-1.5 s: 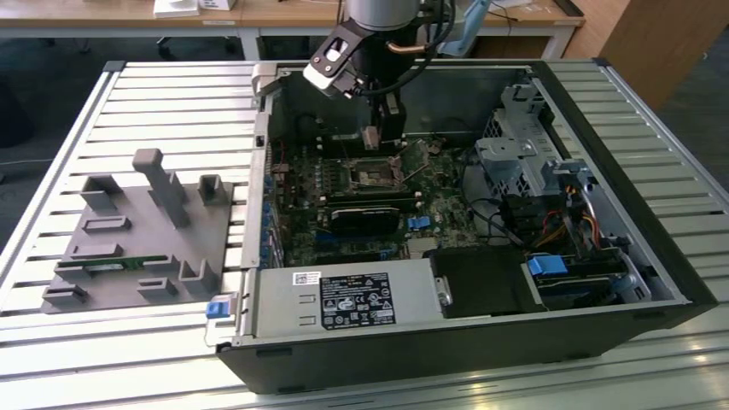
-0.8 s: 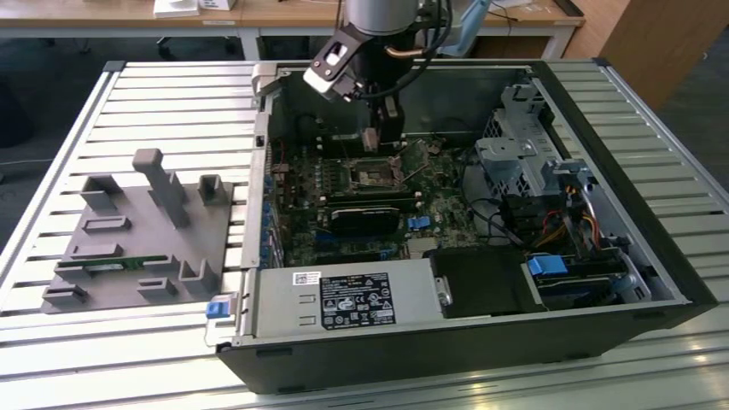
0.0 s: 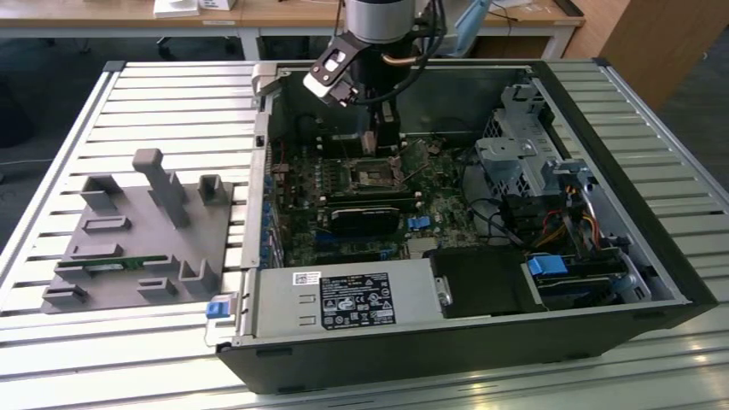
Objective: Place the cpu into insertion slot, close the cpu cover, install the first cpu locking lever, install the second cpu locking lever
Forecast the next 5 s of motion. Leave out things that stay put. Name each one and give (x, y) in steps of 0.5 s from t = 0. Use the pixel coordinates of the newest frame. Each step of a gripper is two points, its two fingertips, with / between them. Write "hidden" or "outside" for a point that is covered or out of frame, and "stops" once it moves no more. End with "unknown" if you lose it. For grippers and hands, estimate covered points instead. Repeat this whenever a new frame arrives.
silver CPU chip: (377, 142) (377, 144) (376, 145) (376, 146) (376, 147) (376, 148) (376, 151) (376, 153) (375, 157) stops
gripper: (382, 164)/(377, 143) (382, 167)/(377, 146) (382, 168)/(377, 147) (382, 169)/(377, 148) (382, 170)/(377, 149) (382, 171)/(377, 150) (382, 172)/(377, 152) (381, 176)/(377, 155) (381, 180)/(376, 159) stops

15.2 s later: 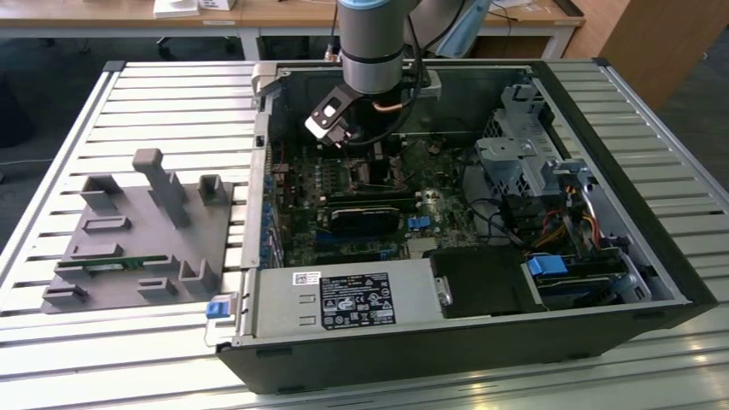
gripper: (377, 193)/(373, 174) (377, 193)/(373, 174) (377, 195)/(373, 170) (377, 195)/(373, 170) (377, 190)/(374, 168) (377, 186)/(375, 172) (377, 182)/(375, 176) stops

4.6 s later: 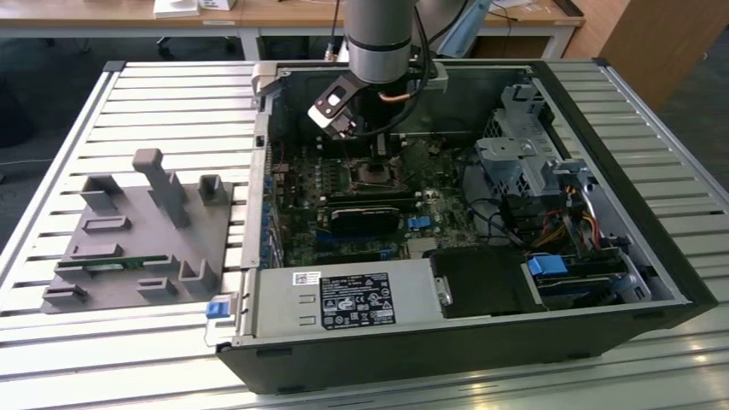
gripper: (376, 178)/(376, 178) (376, 177)/(376, 177) (376, 176)/(376, 175) (376, 174)/(376, 174) (376, 173)/(376, 172) (376, 171)/(376, 171) (377, 170)/(376, 170) (377, 167)/(377, 167) (377, 163)/(377, 163) (377, 159)/(377, 158) (381, 158)/(381, 158)

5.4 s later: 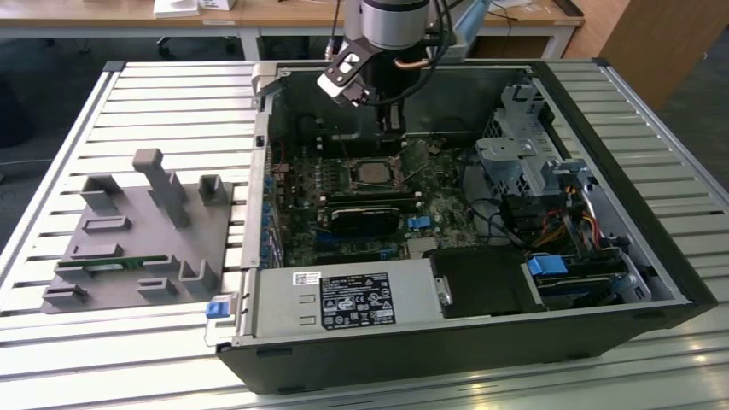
gripper: (387, 158)/(387, 157) (391, 157)/(391, 157) (392, 154)/(392, 154) (396, 154)/(396, 154) (400, 153)/(400, 153) (402, 151)/(402, 150) (409, 150)/(409, 150) (413, 150)/(413, 150) (416, 151)/(416, 151) (419, 151)/(419, 151) (422, 152)/(422, 151)

